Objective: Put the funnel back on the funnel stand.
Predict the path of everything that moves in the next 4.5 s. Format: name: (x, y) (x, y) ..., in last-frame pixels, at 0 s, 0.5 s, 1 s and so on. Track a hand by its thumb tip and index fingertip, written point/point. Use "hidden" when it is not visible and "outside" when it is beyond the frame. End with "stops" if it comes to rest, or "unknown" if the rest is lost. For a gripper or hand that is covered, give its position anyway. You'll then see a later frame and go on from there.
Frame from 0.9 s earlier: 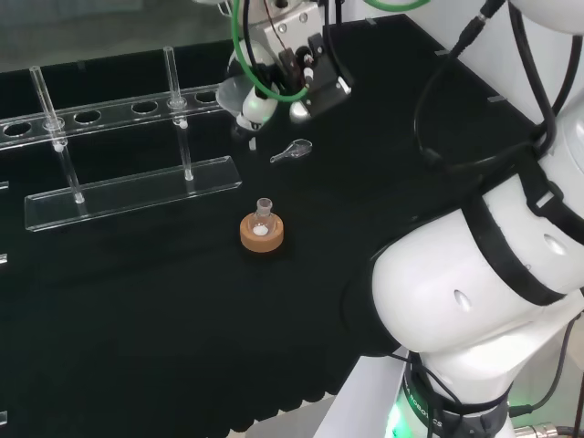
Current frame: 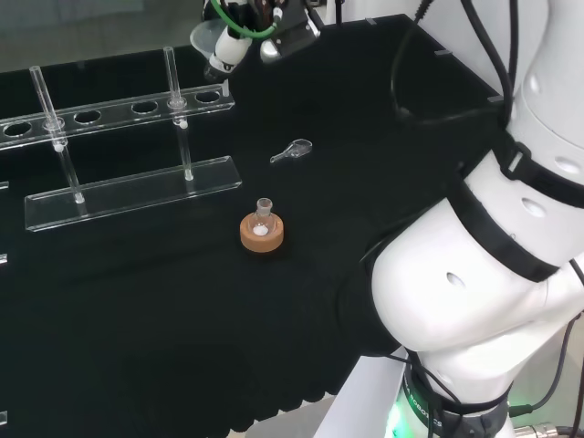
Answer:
translucent plastic funnel: (215, 50) (211, 49) (206, 48) (204, 51) (203, 57) (206, 70) (205, 74) (205, 78) (205, 84) (205, 89)
robot hand: (212, 75)/(208, 36) (208, 72)/(205, 34) (204, 69)/(200, 32) (202, 72)/(198, 35) (202, 77)/(198, 40) (203, 92)/(199, 52) (203, 96)/(198, 57) (207, 90)/(202, 46) (211, 82)/(209, 32) (215, 75)/(214, 20)

